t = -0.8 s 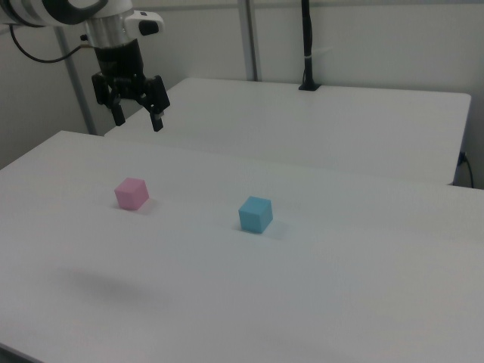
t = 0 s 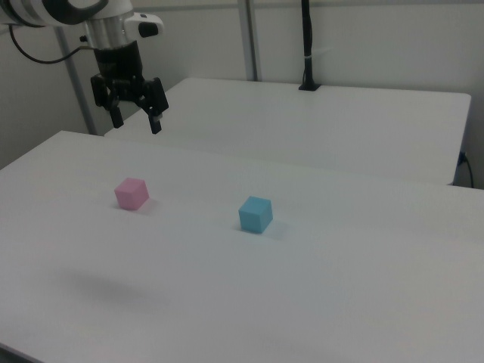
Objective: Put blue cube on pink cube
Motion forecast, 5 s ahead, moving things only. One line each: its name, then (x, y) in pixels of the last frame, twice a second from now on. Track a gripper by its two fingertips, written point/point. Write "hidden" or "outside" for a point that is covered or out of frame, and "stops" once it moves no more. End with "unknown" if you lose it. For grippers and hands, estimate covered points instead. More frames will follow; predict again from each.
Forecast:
blue cube: (256, 215) (256, 215) (256, 215) (256, 215) (256, 215) (256, 215) (256, 215) (255, 206) (254, 193) (252, 180) (219, 165)
gripper: (157, 132)/(122, 127) (157, 132)/(122, 127) (158, 136)/(124, 131) (183, 142)/(151, 138) (213, 164)/(182, 160) (247, 189)/(216, 185) (270, 212)/(240, 208) (270, 214)/(240, 209) (270, 221)/(248, 217) (268, 204)/(249, 201) (254, 160)/(234, 157)

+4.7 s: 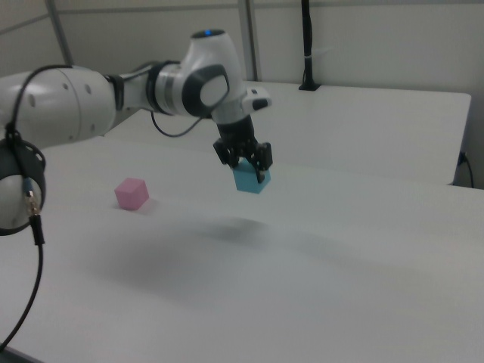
blue cube: (252, 175) (199, 159) (147, 143) (122, 144) (120, 157) (120, 167) (122, 171) (125, 174) stops
gripper: (263, 184)/(243, 181) (252, 158)/(231, 155) (174, 143)/(156, 139) (116, 144)/(99, 142) (119, 159)/(102, 158) (130, 175)/(114, 174) (131, 176)/(115, 174) (136, 177)/(116, 175) (138, 173)/(114, 171) (123, 118)/(95, 117) (148, 124)/(117, 121)

